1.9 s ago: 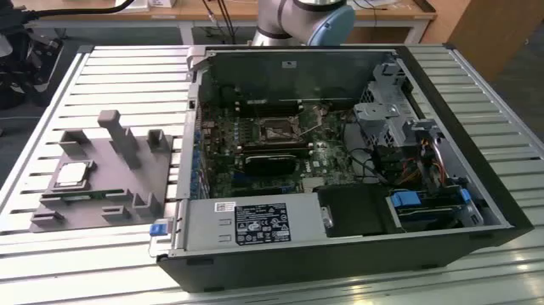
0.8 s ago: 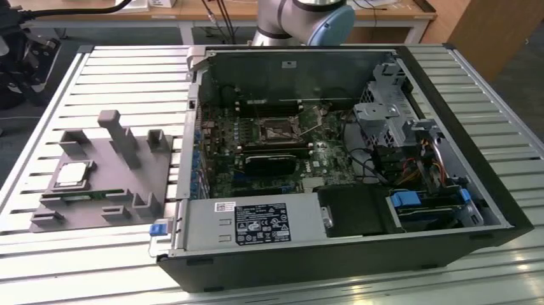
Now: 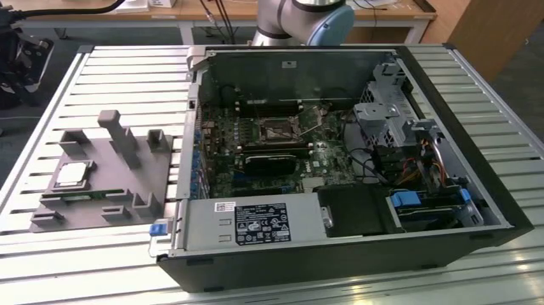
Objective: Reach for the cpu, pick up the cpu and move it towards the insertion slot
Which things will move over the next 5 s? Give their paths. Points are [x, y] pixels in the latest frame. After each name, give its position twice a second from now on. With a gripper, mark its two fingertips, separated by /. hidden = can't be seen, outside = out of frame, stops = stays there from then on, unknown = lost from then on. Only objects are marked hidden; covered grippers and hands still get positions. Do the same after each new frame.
gripper: [45, 103]/[44, 103] [39, 103]/[39, 103] [35, 104]/[35, 104] [31, 104]/[31, 104] [37, 107]/[25, 107] [45, 109]/[19, 111] [54, 113]/[15, 115] [57, 117]/[17, 120] [60, 122]/[20, 125] [62, 126]/[23, 129] [65, 130]/[24, 133]

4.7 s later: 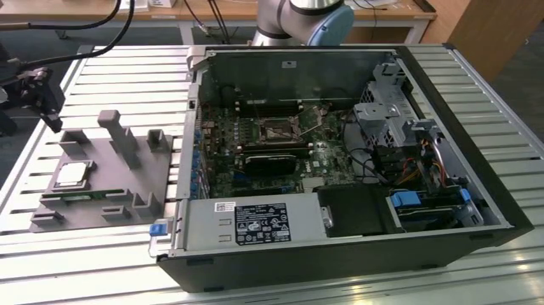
gripper: [63, 128]/[24, 131] [67, 132]/[24, 134] [68, 135]/[26, 138] [70, 140]/[28, 142] [70, 144]/[29, 146] [71, 148]/[30, 151] [72, 152]/[32, 155] [75, 156]/[35, 159] [77, 159]/[38, 162] [79, 163]/[41, 166] [82, 166]/[44, 169]

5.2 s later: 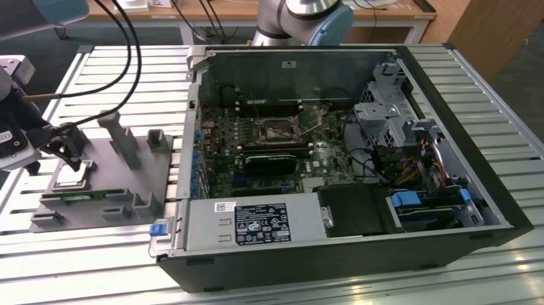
gripper: [83, 167]/[45, 170] [85, 170]/[48, 173] [88, 169]/[52, 172] [90, 171]/[55, 174] [92, 173]/[57, 175] [93, 174]/[59, 176] stops

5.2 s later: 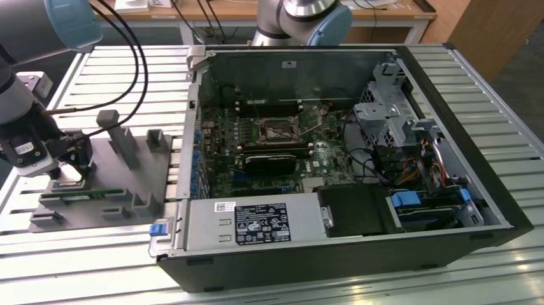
silver square CPU chip: [71, 173] [69, 171] [68, 170] [67, 169] [64, 166] [60, 162] [55, 158] [51, 154] [46, 148] [40, 141] [34, 133]
gripper: [92, 173]/[63, 175] [90, 173]/[65, 175] [90, 173]/[65, 174] [88, 170]/[63, 172] [85, 167]/[59, 168] [81, 162]/[54, 163] [77, 157]/[50, 159] [73, 153]/[46, 155] [69, 148]/[41, 150] [65, 142]/[36, 144] [60, 135]/[30, 136]

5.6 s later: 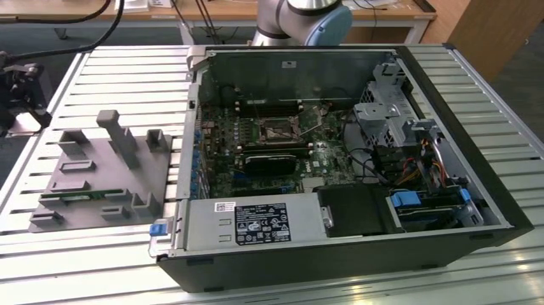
silver square CPU chip: [27, 123] [21, 115] [15, 105] [10, 96] [4, 85] [2, 78] [2, 73] [8, 73] [15, 72] [25, 72] [36, 71]
gripper: [53, 124]/[22, 126] [48, 116]/[16, 117] [43, 106]/[10, 107] [40, 97]/[7, 98] [34, 87]/[1, 88] [29, 77]/outside [29, 73]/outside [35, 73]/[1, 74] [45, 73]/[11, 73] [55, 72]/[21, 73] [64, 72]/[31, 73]

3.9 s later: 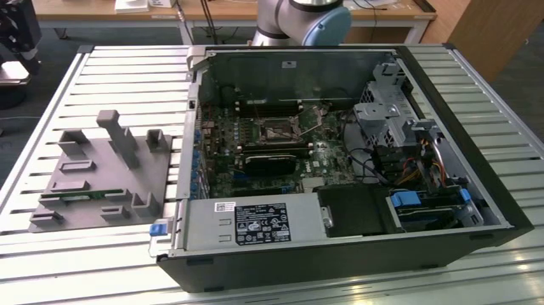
silver square CPU chip: [13, 72] [23, 72] [34, 71] [45, 71] [55, 71] [64, 70] [75, 70] [88, 69] [97, 69] [107, 70] [118, 70]
gripper: [43, 73]/[9, 73] [53, 72]/[19, 73] [62, 72]/[29, 73] [72, 72]/[39, 73] [82, 72]/[49, 72] [92, 72]/[60, 72] [101, 71]/[69, 72] [113, 71]/[81, 72] [122, 72]/[90, 72] [130, 72]/[98, 73] [141, 73]/[110, 73]

